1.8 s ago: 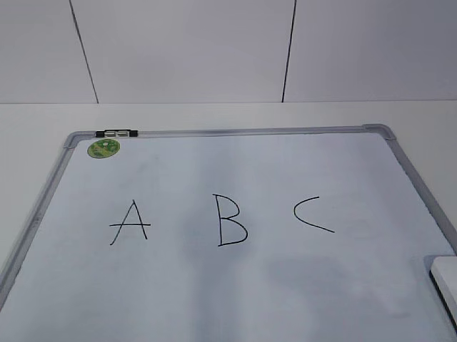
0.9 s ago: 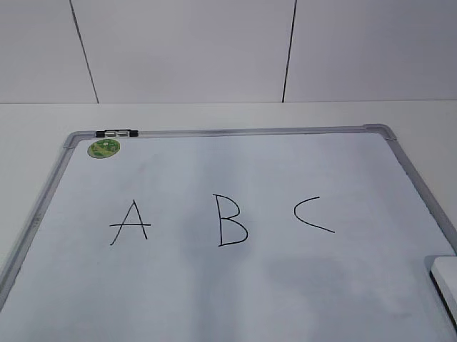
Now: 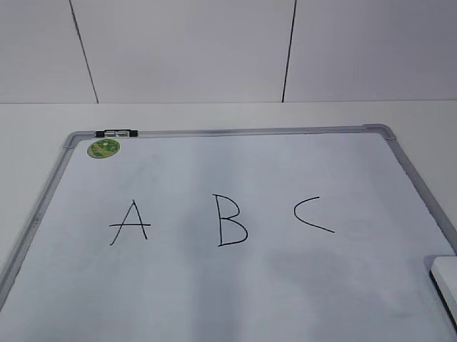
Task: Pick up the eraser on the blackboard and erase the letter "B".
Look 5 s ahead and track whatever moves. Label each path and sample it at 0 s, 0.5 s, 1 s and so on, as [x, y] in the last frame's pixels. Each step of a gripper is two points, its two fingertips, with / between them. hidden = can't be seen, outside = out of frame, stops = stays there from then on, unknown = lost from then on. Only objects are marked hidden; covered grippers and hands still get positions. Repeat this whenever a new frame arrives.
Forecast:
robot's left gripper: outside outside outside outside/[12, 167] [26, 196]/[44, 197] [38, 204]/[56, 204] [42, 210]/[59, 211] [44, 214]/[61, 214] [45, 214]/[62, 214] [50, 214]/[59, 214] [55, 214]/[57, 214]

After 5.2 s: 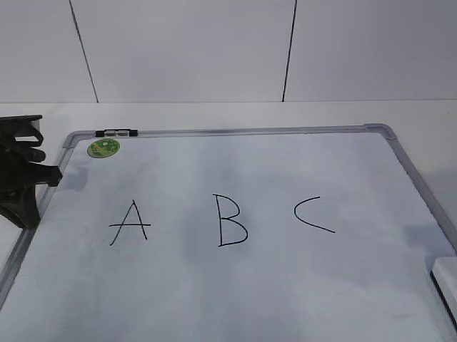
robot's right gripper: outside outside outside outside outside outside outside [456, 325]/outside [456, 325]/outside outside outside

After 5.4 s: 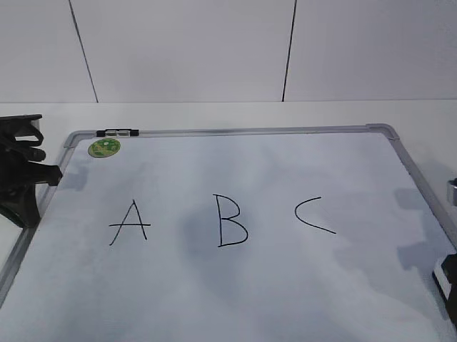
white eraser: [453, 291] [451, 279] [443, 235] [347, 221] [293, 229] [242, 237] [236, 234] [233, 230] [230, 225] [244, 208] [242, 206]
robot's right gripper: outside outside [434, 241]/outside [320, 221]/[359, 211] [241, 207]/[276, 192] [217, 243]/[249, 225] [217, 244]/[249, 227] [217, 243]/[249, 226] [212, 227]/[243, 213] [232, 202]/[264, 193] [224, 208]/[254, 196]

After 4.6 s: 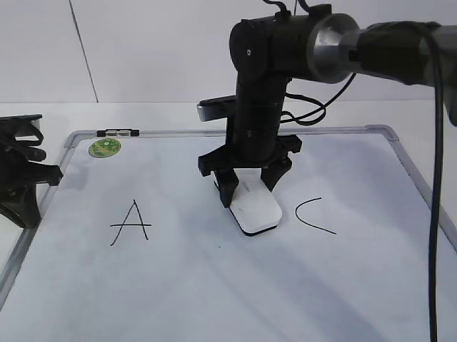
white eraser: [248, 202] [239, 207] [206, 224] [202, 229] [206, 226] [233, 205] [246, 198] [245, 203] [227, 225] [209, 241] [214, 239]
robot's right gripper: [232, 202]/[263, 193] [216, 211]/[247, 198] [183, 227]/[217, 215] [173, 235]/[207, 221] [183, 229]/[216, 215] [225, 200]/[256, 193] [229, 196]/[260, 191] [225, 198]/[256, 191] [208, 225]/[240, 212] [182, 243]/[216, 226] [190, 244]/[223, 225]

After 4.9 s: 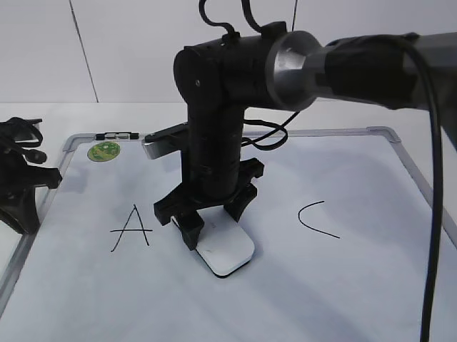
white eraser: [214, 239] [214, 237] [237, 214] [250, 198] [295, 183] [348, 168] [405, 168] [429, 199] [425, 212] stops
robot's right gripper: [190, 243]/[223, 224] [194, 242]/[226, 224] [216, 214]/[248, 204] [234, 199]/[265, 192] [237, 162]/[268, 155] [289, 146]/[323, 139] [388, 172]/[430, 168] [405, 203]/[443, 202] [408, 214]/[445, 211] [409, 207]/[446, 204] [406, 217]/[443, 215]

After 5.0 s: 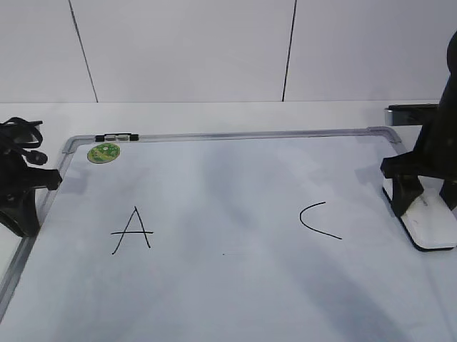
robot's left gripper: [53, 224]/[56, 224] [53, 224]/[56, 224] [53, 224]/[56, 224] [53, 224]/[56, 224] [53, 224]/[56, 224] [53, 224]/[56, 224] [53, 224]/[56, 224] [53, 224]/[56, 224] [51, 224]/[62, 224] [51, 205]/[73, 203] [38, 176]/[60, 177]
robot's right gripper: [406, 216]/[443, 215] [412, 215]/[450, 212] [412, 215]/[450, 212] [410, 215]/[450, 212] [410, 215]/[450, 213] [407, 216]/[454, 213] [410, 215]/outside [403, 173]/[450, 171] [395, 155]/[438, 156] [394, 149]/[438, 151] [414, 107]/outside

